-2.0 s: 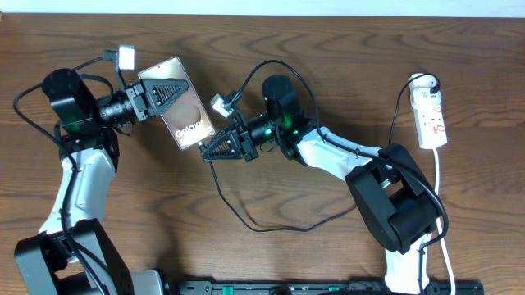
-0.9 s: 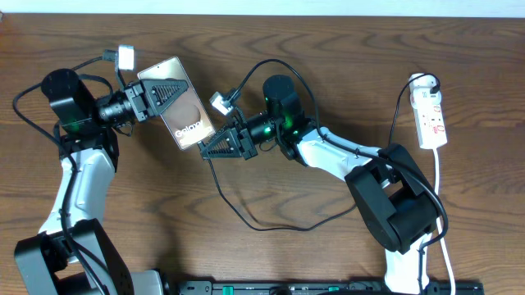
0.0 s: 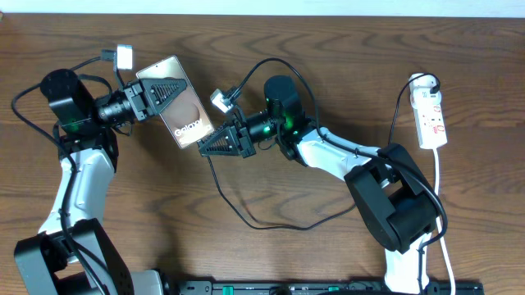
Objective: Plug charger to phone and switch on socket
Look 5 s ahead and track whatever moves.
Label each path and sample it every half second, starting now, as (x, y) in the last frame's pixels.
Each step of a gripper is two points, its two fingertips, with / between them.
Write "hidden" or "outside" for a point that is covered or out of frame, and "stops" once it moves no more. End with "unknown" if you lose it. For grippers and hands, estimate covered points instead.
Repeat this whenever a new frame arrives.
Galaxy smartphone: (176, 102) (177, 105) (174, 115) (167, 133) (159, 152) (160, 156) (162, 159) (162, 162) (163, 165) stops
black charger cable: (340, 213) (341, 213) (342, 214) (343, 215) (344, 217) (345, 218) (346, 220) (347, 221) (347, 223) stops
robot's left gripper: (185, 84)/(185, 84) (188, 89)/(188, 89) (187, 89)/(187, 89) (156, 108)/(156, 107) (150, 137)/(150, 136) (154, 146)/(155, 145) (157, 150)/(157, 149) (158, 154)/(162, 144) (157, 158)/(166, 138) (157, 165)/(166, 140) (153, 176)/(164, 149)
robot's right gripper: (201, 149)/(201, 149) (199, 151)/(199, 136) (211, 135)/(212, 123) (235, 111)/(240, 108) (236, 114)/(242, 112) (236, 118)/(243, 116) (230, 122)/(237, 120) stops

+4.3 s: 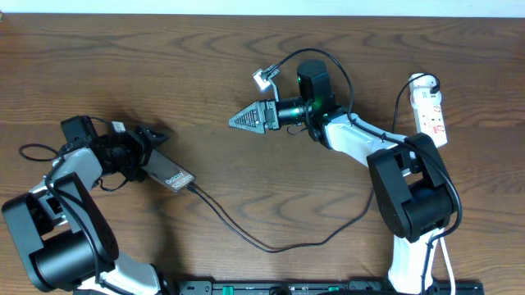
robot's left gripper: (157, 162)/(167, 138) (155, 171)/(165, 144) (151, 181)/(163, 153) (150, 189)/(163, 161) (131, 187)/(153, 162) (161, 149)/(190, 138) (173, 141)/(203, 132) stops
robot's right gripper: (230, 122)/(238, 119) (230, 122)/(238, 119) (230, 122)/(238, 119) (230, 123)/(238, 120) (235, 126)/(251, 130) (275, 117)/(304, 120) (393, 64)/(429, 79) (466, 53)/(499, 72) (439, 79)/(467, 95) (433, 85)/(458, 101) (416, 85)/(441, 99)

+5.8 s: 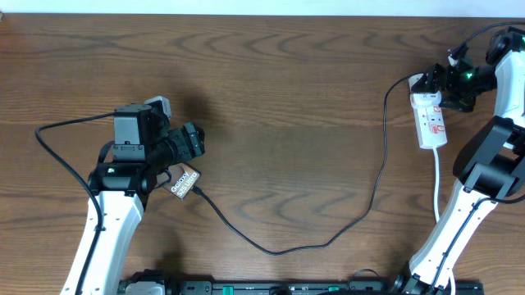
robot's left gripper: (173, 141)/(203, 132) (173, 141)/(203, 132) (173, 141)/(203, 132) (173, 141)/(203, 132) (173, 142)/(203, 133) (173, 145)/(203, 136) (173, 148)/(203, 139) (162, 127)/(195, 123) (144, 155)/(179, 154) (140, 170)/(174, 166) (139, 169)/(174, 166)
robot's right gripper: (413, 89)/(439, 104) (412, 91)/(438, 105) (412, 95)/(435, 108) (429, 99)/(456, 120) (472, 73)/(509, 99) (487, 63)/outside stops

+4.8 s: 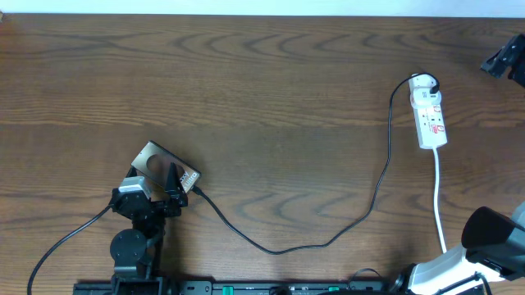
robot's right gripper: (487, 63)/outside (487, 63)/outside (487, 63)/outside (487, 63)/outside (487, 63)/outside (489, 64)/outside (495, 70)/outside (449, 35)/(496, 52) (404, 115)/(448, 121) (387, 159)/(430, 160) (375, 173)/(419, 168)

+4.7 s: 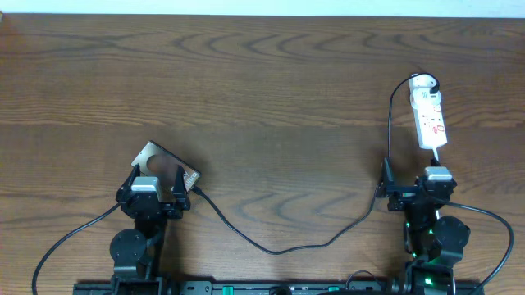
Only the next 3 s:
robot's right gripper: (385, 160)/(429, 160) (376, 170)/(422, 163) (382, 168)/(429, 165) stops

